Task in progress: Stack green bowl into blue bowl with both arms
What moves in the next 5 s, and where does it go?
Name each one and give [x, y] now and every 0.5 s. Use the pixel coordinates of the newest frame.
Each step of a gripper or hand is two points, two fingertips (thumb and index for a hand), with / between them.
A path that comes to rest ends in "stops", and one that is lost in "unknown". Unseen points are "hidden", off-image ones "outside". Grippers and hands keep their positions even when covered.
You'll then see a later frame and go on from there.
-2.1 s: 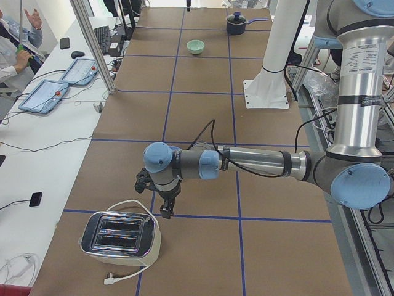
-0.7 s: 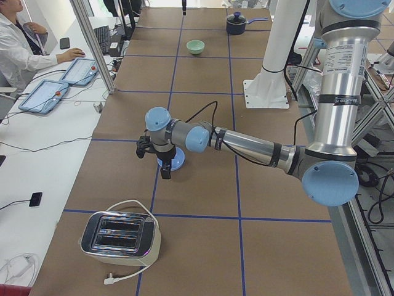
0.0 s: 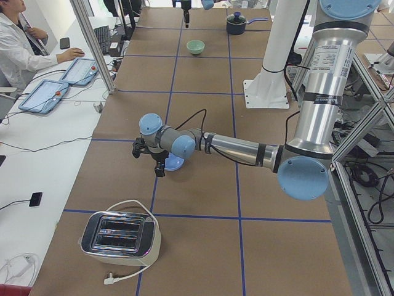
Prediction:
green bowl: [195, 47] [195, 47] [195, 47] [195, 47] [195, 47] [195, 47] [195, 47] [194, 46] [193, 45] [186, 40] [185, 42]
blue bowl: [171, 158] [171, 158] [171, 158] [171, 158] [171, 158] [171, 158] hidden hidden [171, 109] [177, 94] [182, 91]
hand on the right: [78, 55]/[85, 53] [77, 52]/[83, 49] [76, 49]/[82, 46] [85, 43]/[91, 41] [95, 38]/[100, 36] [103, 33]/[109, 31] [103, 33]/[109, 31] [82, 35]/[88, 35] [53, 39]/[59, 42] [43, 48]/[49, 53] [46, 51]/[51, 54]
hand on the left: [42, 35]/[47, 37] [42, 34]/[47, 36] [42, 33]/[47, 35] outside outside outside outside outside [31, 23]/[27, 23] stops
robot's left gripper: [163, 175]/[166, 158] [164, 172]/[167, 156] [165, 175]/[168, 159] [168, 175]/[171, 163] [170, 174]/[172, 166] [171, 171]/[172, 169] [171, 162]/[171, 161] [169, 142]/[169, 142] [175, 118]/[175, 117] [181, 103]/[181, 102] [187, 95]/[187, 95]
robot's right gripper: [186, 28]/[185, 22] [186, 33]/[184, 29] [189, 37]/[187, 33] [193, 42]/[190, 38] [193, 43]/[191, 40] [193, 43]/[192, 42] [193, 43]/[193, 43] [193, 43]/[193, 43] [190, 40]/[190, 40] [184, 35]/[184, 35] [182, 36]/[182, 36]

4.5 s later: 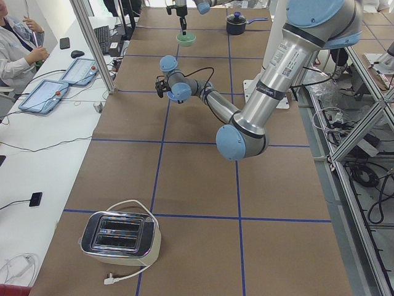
green bowl: [186, 39] [185, 42] [185, 45] [187, 49] [188, 54] [188, 65] [188, 77] [188, 80] [188, 83] stops
blue bowl: [177, 94] [182, 91] [187, 88] stops
robot's left gripper: [181, 102]/[181, 102] [187, 95]/[187, 95] [190, 96]/[189, 96] [190, 96]/[190, 94] [184, 98]/[183, 88] [173, 106]/[173, 95] [166, 115]/[167, 104] [165, 119]/[166, 106] stops
robot's right gripper: [184, 35]/[184, 35] [182, 36]/[182, 36] [184, 41]/[184, 40] [186, 45]/[186, 45] [186, 50]/[186, 49] [185, 61]/[185, 61] [186, 71]/[186, 71] [187, 76]/[186, 76] stops

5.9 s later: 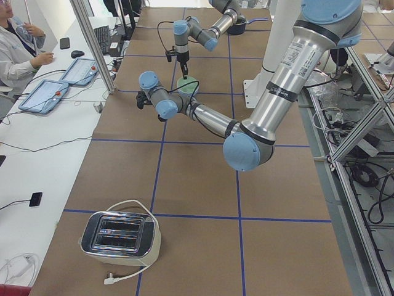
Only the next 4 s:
robot's left gripper: [166, 120]/[166, 108] [164, 119]/[165, 107] [155, 117]/[157, 103] [145, 135]/[150, 118] [142, 162]/[151, 144] [153, 194]/[163, 174] [168, 212]/[176, 191] [176, 218]/[182, 196] [176, 219]/[183, 197]
robot's right gripper: [185, 79]/[185, 78] [183, 77]/[181, 72] [174, 56]/[172, 50] [172, 34]/[170, 28] [182, 16]/[180, 9] [190, 11]/[189, 5] [193, 5]/outside stops

